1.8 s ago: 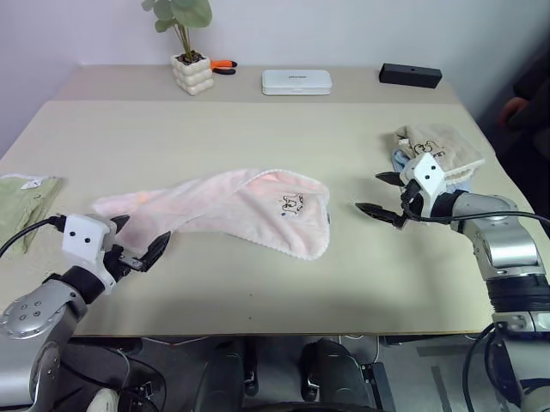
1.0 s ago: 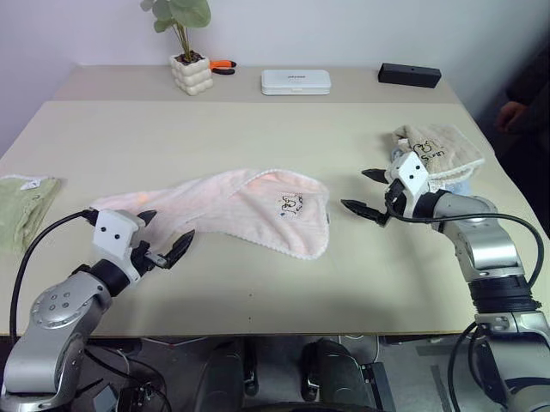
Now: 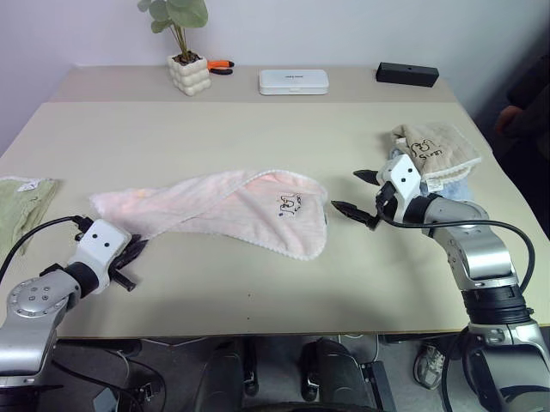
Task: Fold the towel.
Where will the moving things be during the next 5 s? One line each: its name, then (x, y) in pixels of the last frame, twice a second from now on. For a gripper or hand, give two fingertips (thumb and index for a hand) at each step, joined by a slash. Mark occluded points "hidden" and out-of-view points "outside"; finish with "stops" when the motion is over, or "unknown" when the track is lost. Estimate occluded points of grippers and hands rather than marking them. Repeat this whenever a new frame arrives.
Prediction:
pink towel: (229, 209) (226, 209) (217, 213) (205, 146) (193, 79) (208, 134) (225, 177) (238, 211) (238, 211) (244, 209) (255, 209)
left gripper: (142, 236)/(148, 240) (138, 236)/(143, 239) (143, 252)/(148, 255) (97, 149)/(104, 152) (52, 46)/(59, 48) (83, 119)/(90, 121) (106, 160)/(112, 163) (125, 188)/(129, 191) (92, 180)/(115, 183) (112, 173)/(146, 182) (162, 194)/(190, 209)
right gripper: (352, 173)/(331, 202) (340, 153)/(319, 179) (317, 178)/(308, 190) (339, 94)/(331, 103) (361, 9)/(355, 17) (347, 91)/(341, 99) (347, 138)/(343, 146) (346, 178)/(343, 185) (372, 176)/(357, 192) (388, 192)/(364, 212) (391, 194)/(376, 209)
human hand: (500, 124)/(495, 131) (500, 124)/(495, 131) (504, 124)/(498, 132) outside outside outside outside outside outside (506, 114)/(499, 122) (500, 108)/(493, 116)

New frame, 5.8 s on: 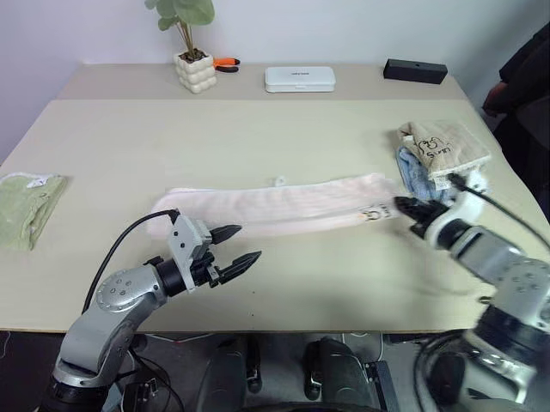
pink towel: (274, 209) (273, 210) (258, 213) (258, 213) (258, 213) (258, 214) (258, 215) (258, 215) (258, 215) (233, 211) (209, 208)
left gripper: (242, 227)/(262, 251) (238, 228)/(258, 251) (234, 228)/(255, 251) (230, 228)/(252, 249) (216, 224)/(237, 242) (194, 217)/(204, 229) (175, 214)/(177, 222) (170, 223)/(174, 233) (172, 220)/(174, 223) (144, 193)/(147, 197) (116, 166)/(120, 170)
right gripper: (394, 197)/(395, 203) (353, 197)/(351, 202) (305, 209)/(300, 217) (309, 195)/(296, 213) (303, 194)/(298, 202) (290, 194)/(283, 221) (279, 194)/(269, 237) (277, 193)/(265, 238) (276, 193)/(265, 237) (277, 197)/(266, 240) (278, 201)/(266, 244)

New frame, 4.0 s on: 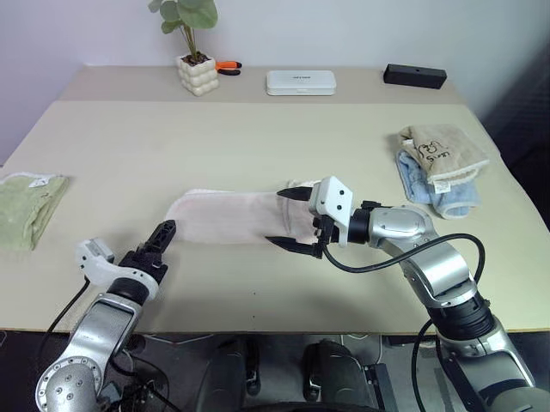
pink towel: (258, 215) (233, 211) (209, 208) (245, 207) (247, 213) (245, 213) (245, 214) (248, 216) (255, 215) (261, 215) (143, 186)
left gripper: (172, 220)/(174, 223) (144, 193)/(147, 197) (116, 166)/(120, 170) (263, 185)/(271, 188) (255, 193)/(272, 200) (199, 166)/(215, 170) (224, 205)/(235, 211) (226, 221)/(234, 227) (231, 221)/(234, 227) (236, 221)/(235, 227) (122, 195)/(124, 200)
right gripper: (276, 193)/(265, 237) (277, 197)/(266, 240) (278, 201)/(266, 244) (292, 194)/(278, 232) (302, 193)/(289, 227) (302, 186)/(295, 201) (269, 195)/(266, 200) (274, 213)/(270, 225) (281, 207)/(274, 235) (288, 202)/(278, 245) (289, 202)/(278, 245)

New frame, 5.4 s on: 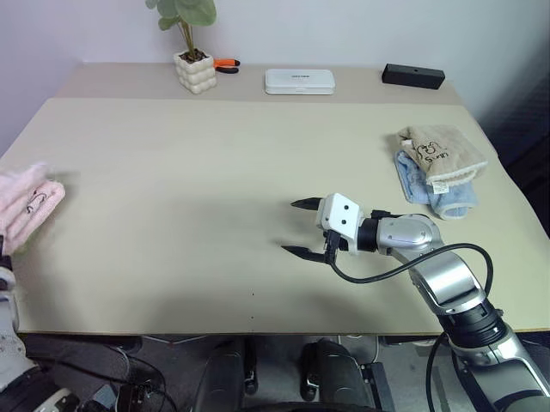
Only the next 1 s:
pink towel: (19, 208) (22, 220) (22, 220)
left gripper: (1, 235)/(3, 240) outside (28, 190)/(75, 185)
right gripper: (290, 203)/(280, 246) (293, 205)/(284, 247) (318, 182)/(302, 218)

